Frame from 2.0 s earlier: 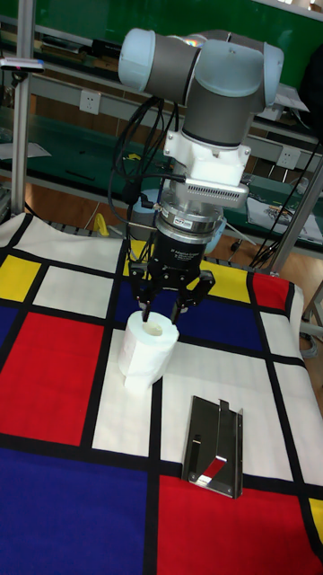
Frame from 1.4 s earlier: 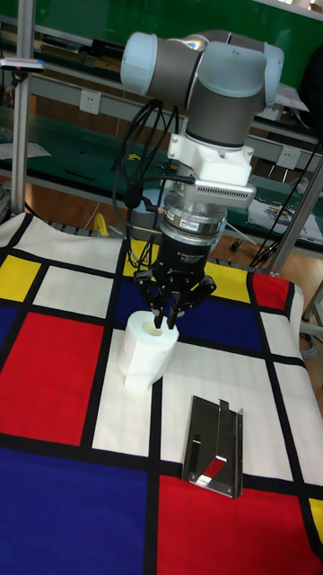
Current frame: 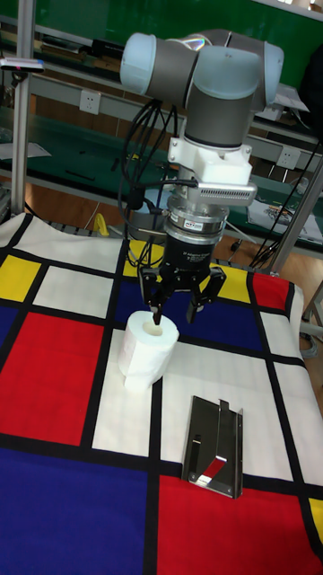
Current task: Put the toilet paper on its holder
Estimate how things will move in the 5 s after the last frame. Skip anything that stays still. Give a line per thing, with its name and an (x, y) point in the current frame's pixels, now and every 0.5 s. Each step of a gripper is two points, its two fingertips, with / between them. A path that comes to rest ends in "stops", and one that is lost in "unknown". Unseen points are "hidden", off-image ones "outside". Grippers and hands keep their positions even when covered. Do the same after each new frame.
black two-finger gripper: (157, 323)/(190, 322) (154, 322)/(186, 320) (150, 321)/(182, 319) (142, 319)/(174, 318) (142, 320)/(174, 319) (142, 320)/(174, 319) (143, 321)/(175, 320) (139, 319)/(180, 316) (134, 317)/(183, 314) (128, 318)/(176, 315) (115, 317)/(163, 313)

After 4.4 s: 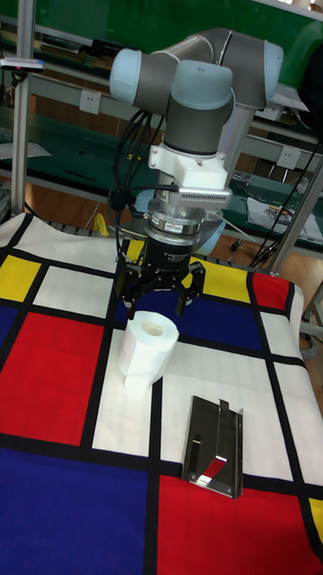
black two-finger gripper: (131, 318)/(179, 315) (117, 317)/(165, 313) (108, 316)/(154, 311) (108, 311)/(154, 304) (112, 304)/(159, 297) (114, 310)/(160, 301) (112, 325)/(156, 316) (111, 341)/(153, 330) (111, 344)/(152, 333) stops

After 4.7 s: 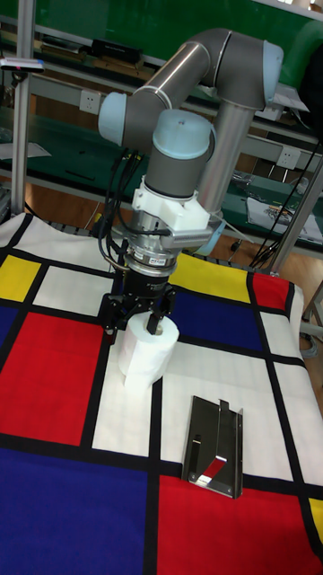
white toilet paper roll: (148, 349) (148, 350) (149, 350) (149, 351) (148, 352) (148, 353) (148, 353) (149, 353) (149, 353) (148, 355) (147, 357)
black two-finger gripper: (111, 344)/(151, 333) (112, 346)/(152, 334) (113, 348)/(153, 335) (114, 350)/(153, 336) (114, 354)/(150, 338) (114, 359)/(148, 340) (116, 359)/(148, 341) (119, 357)/(149, 340) (122, 355)/(150, 340) (119, 360)/(147, 343) (120, 366)/(147, 348)

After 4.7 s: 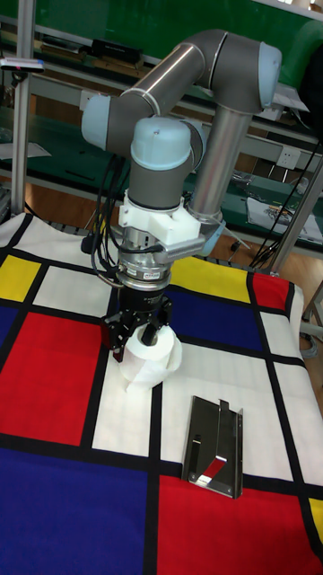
white toilet paper roll: (147, 355) (148, 358) (148, 361) (148, 363) (148, 363) (148, 364) (145, 367) (140, 371) (140, 373) (141, 375) (142, 378)
black two-finger gripper: (119, 361)/(146, 344) (121, 369)/(147, 351) (123, 376)/(148, 358) (126, 382)/(149, 365) (134, 378)/(150, 368) (142, 374)/(150, 371) (137, 380)/(143, 377) (131, 387)/(135, 384) (129, 393)/(133, 390) (130, 398)/(133, 396) (129, 403)/(132, 401)

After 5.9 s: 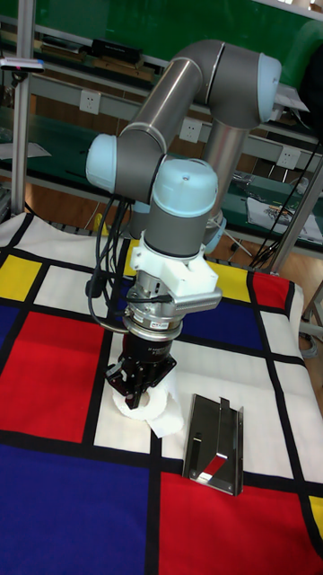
black two-finger gripper: (131, 408)/(135, 407) (128, 408)/(132, 406) (123, 406)/(127, 405) (116, 405)/(120, 403) (108, 403)/(112, 401) (101, 402)/(115, 399) (95, 401)/(121, 398) (93, 401)/(124, 398) (93, 402)/(127, 401) (94, 404)/(127, 403) (94, 404)/(127, 404)

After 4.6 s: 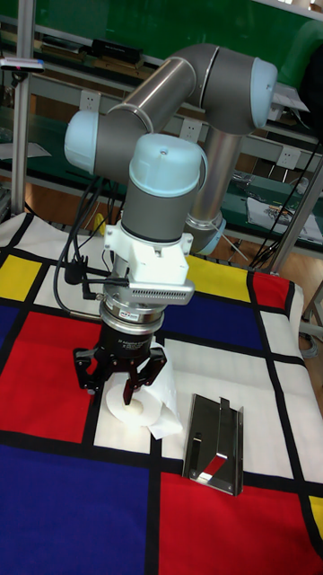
black two-finger gripper: (94, 404)/(127, 404) (95, 404)/(128, 404) (95, 404)/(128, 405) (96, 404)/(129, 405) (104, 395)/(137, 397) (115, 385)/(147, 386) (117, 382)/(152, 382) (117, 380)/(155, 380) (117, 377)/(164, 379) (117, 375)/(168, 378) (117, 376)/(168, 378)

